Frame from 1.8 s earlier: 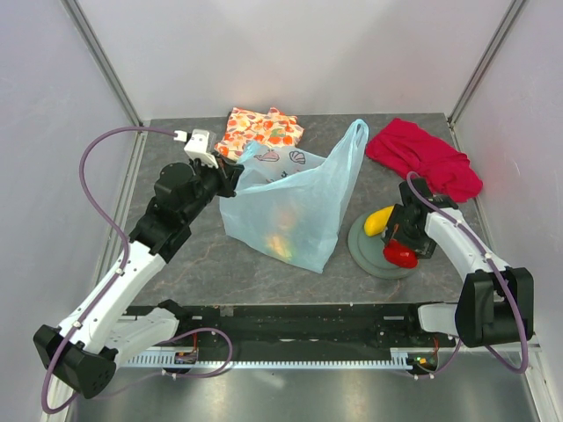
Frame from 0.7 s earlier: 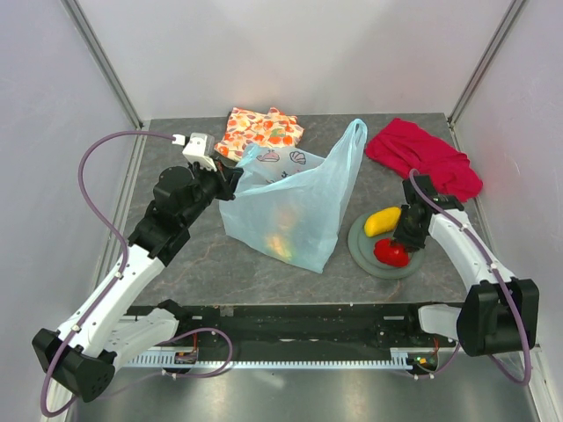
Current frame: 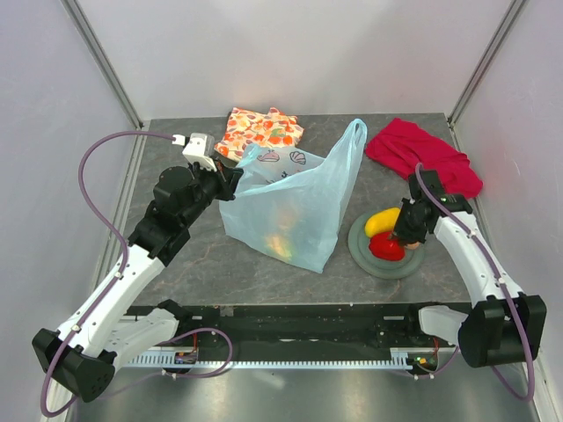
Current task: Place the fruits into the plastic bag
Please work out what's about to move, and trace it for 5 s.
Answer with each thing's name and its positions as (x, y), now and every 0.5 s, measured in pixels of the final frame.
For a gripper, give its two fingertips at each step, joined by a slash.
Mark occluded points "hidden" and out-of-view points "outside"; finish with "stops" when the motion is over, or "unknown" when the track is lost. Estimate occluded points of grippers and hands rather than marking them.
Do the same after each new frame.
red bell pepper: (386, 246) (392, 207) (376, 168) (305, 134) (298, 174) (300, 203) (307, 221) (311, 232) stops
small orange pineapple: (289, 220) (289, 220) (289, 220) (289, 221) (288, 221) (286, 216) (282, 206) (280, 201) stops
robot's left gripper: (242, 169)/(242, 169) (245, 171)/(245, 171) (245, 170)/(245, 170) (241, 172)/(241, 172) (237, 171)/(237, 171) (237, 169)/(237, 169) (237, 170)/(237, 170) (237, 172)/(237, 172) (239, 172)/(239, 172) (243, 176)/(243, 176) (243, 183)/(243, 183)
robot's right gripper: (395, 240)/(395, 240) (404, 202)/(404, 202) (397, 161)/(397, 161) (321, 129)/(321, 129) (297, 158)/(297, 158) (307, 204)/(307, 204) (307, 217)/(307, 217) (316, 233)/(320, 231) (297, 221)/(318, 213) (282, 176)/(304, 169) (385, 121)/(413, 130)

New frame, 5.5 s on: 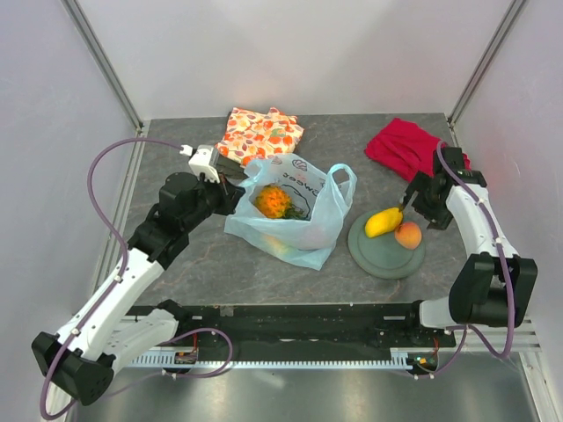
peach: (407, 236) (407, 236) (407, 236) (407, 237) (413, 230) (420, 216) (389, 154) (300, 165) (289, 188) (293, 204) (296, 218)
robot's right gripper: (402, 210)/(428, 226) (403, 227)/(429, 244) (399, 228)/(421, 247) (401, 226)/(418, 242) (403, 228)/(421, 244) (416, 206)/(434, 222) (384, 150)/(404, 163) (287, 152)/(312, 152) (277, 187)/(301, 186) (279, 203)/(302, 201) (284, 218)/(306, 214)

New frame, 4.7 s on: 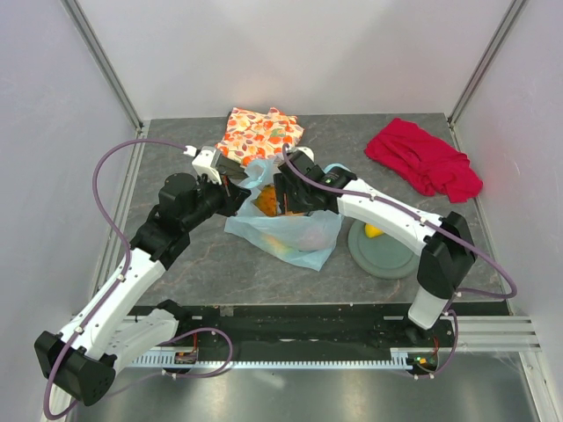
peach: (293, 209) (297, 223) (296, 226) (293, 229) stops
robot's right gripper: (280, 209)/(302, 206) (287, 221)/(308, 217) (284, 224)/(308, 218) (278, 217)/(306, 211) (271, 197)/(296, 191) (281, 153)/(305, 151) (369, 127)/(393, 136) (386, 186)/(407, 206) (386, 204)/(404, 226) (383, 215)/(399, 236) (385, 217)/(396, 233)

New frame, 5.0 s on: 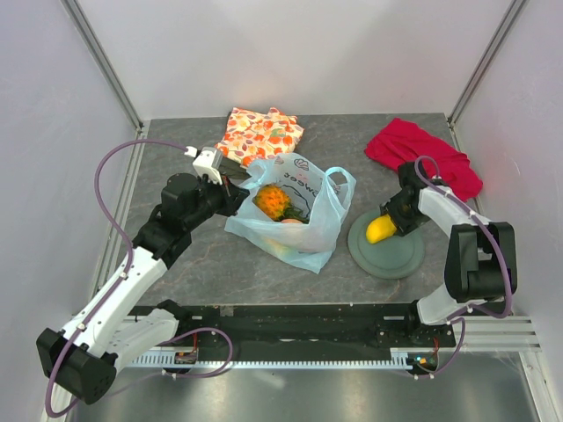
yellow mango: (384, 228) (388, 225) (378, 191) (322, 171) (290, 169) (297, 199) (307, 209) (313, 213) stops
robot's right gripper: (385, 217)/(396, 233) (391, 214)/(402, 230) (386, 171)/(399, 187) (337, 132)/(357, 138) (271, 165)/(293, 159) (286, 184)/(307, 178) (305, 202)/(324, 195) (305, 208)/(324, 201) (300, 210)/(325, 201) (290, 185)/(315, 178) (312, 149)/(337, 149)

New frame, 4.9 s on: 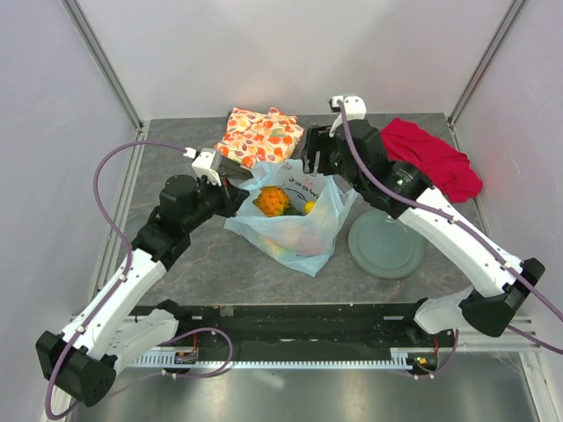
light blue plastic bag: (290, 217) (290, 217) (290, 217) (290, 215) (292, 196) (295, 216) (288, 205) (285, 202) stops
red bell pepper: (308, 244) (308, 244) (308, 244) (309, 242) (318, 226) (325, 246) (315, 239) stops
peach: (289, 235) (289, 235) (289, 235) (289, 233) (298, 222) (312, 250) (306, 241) stops
yellow mango: (313, 212) (313, 212) (313, 212) (315, 211) (307, 200) (309, 215) (302, 210) (299, 204) stops
small orange pineapple: (276, 203) (276, 203) (276, 203) (276, 202) hidden (261, 239) (258, 232) stops
robot's left gripper: (248, 191)/(248, 191) (248, 191)/(248, 191) (248, 191)/(248, 191) (249, 192)/(249, 192) (232, 166)/(232, 166) (245, 177)/(245, 177) (239, 152)/(239, 152) (235, 167)/(242, 169) (216, 160)/(244, 168) (163, 149)/(192, 141) (148, 181)/(178, 171)
robot's right gripper: (303, 152)/(329, 149) (327, 164)/(348, 166) (327, 175)/(344, 176) (328, 183)/(328, 183) (341, 116)/(341, 116) (330, 145)/(330, 145) (327, 119)/(327, 119) (322, 149)/(333, 148) (318, 138)/(350, 134) (366, 113)/(399, 118) (402, 154)/(435, 164)

